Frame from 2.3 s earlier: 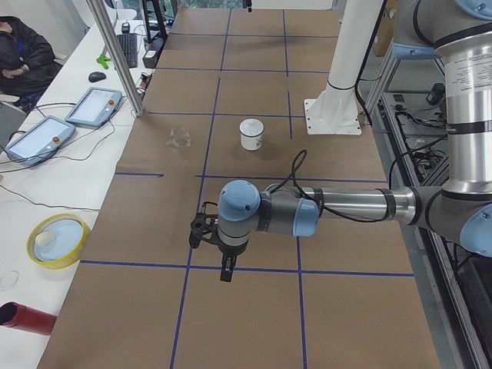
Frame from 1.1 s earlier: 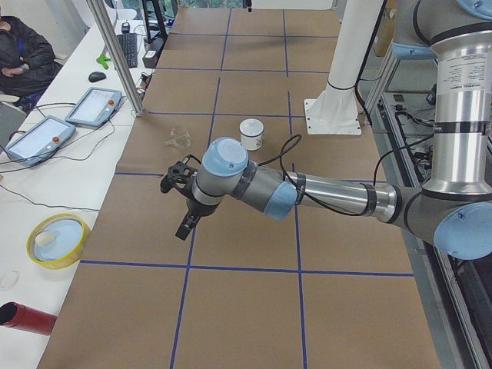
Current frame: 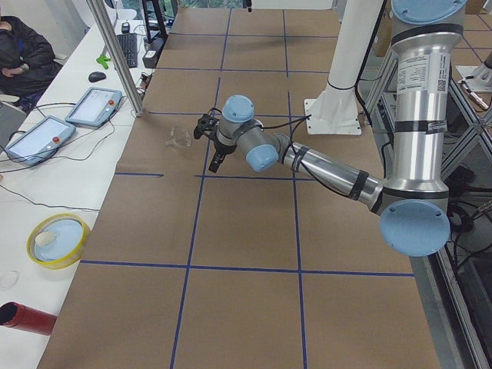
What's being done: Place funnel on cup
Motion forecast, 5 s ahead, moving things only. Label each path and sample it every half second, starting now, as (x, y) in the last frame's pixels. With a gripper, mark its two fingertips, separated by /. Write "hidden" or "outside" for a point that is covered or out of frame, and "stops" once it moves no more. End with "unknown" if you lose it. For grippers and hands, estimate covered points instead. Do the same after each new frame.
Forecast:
white round lid: hidden hidden hidden (251, 127) (251, 127) (251, 127) (251, 126) (252, 128) (252, 140) (253, 152) (254, 160)
robot's left gripper: (214, 170)/(224, 151) (239, 138)/(243, 122) (255, 122)/(254, 108) (252, 128)/(251, 115) (251, 128)/(250, 116) (252, 127)/(250, 116) (252, 127)/(251, 117) (251, 123)/(251, 118) (250, 120)/(250, 115) (253, 146)/(254, 140) (255, 163)/(255, 157)

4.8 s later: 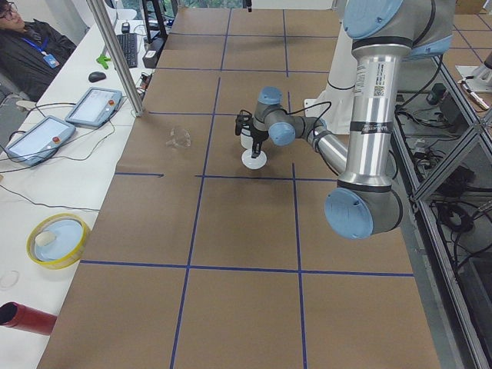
clear funnel: (179, 138) (179, 138) (179, 138) (179, 138) (179, 138) (179, 138) (179, 138) (179, 138) (179, 133) (179, 121) (198, 102)
robot's left gripper: (254, 157)/(254, 151) (255, 164)/(256, 158) (256, 166)/(256, 160) (255, 166)/(256, 154) (241, 145)/(240, 128) (213, 128)/(204, 111) (190, 134)/(177, 119) (182, 137)/(170, 125) (172, 132)/(170, 130) (171, 117)/(170, 117) (191, 89)/(190, 89)

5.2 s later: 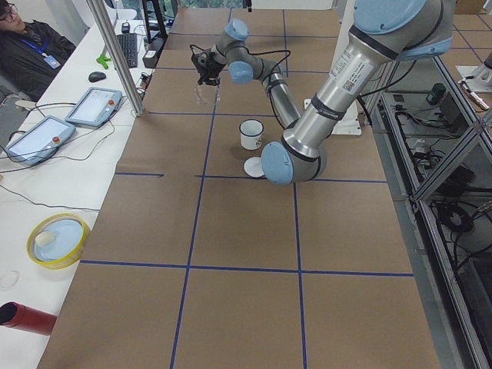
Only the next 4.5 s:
clear funnel: (207, 95) (225, 104) (243, 113) (251, 119) (251, 122) (251, 124) hidden hidden hidden (251, 125)
robot's left gripper: (202, 85)/(201, 84) (232, 92)/(231, 92) (247, 106)/(247, 105) (248, 115)/(248, 114) (249, 118)/(248, 117) (249, 121)/(249, 116) (237, 126)/(242, 114) (209, 172)/(223, 157) (208, 245)/(223, 224) (227, 282)/(235, 254)

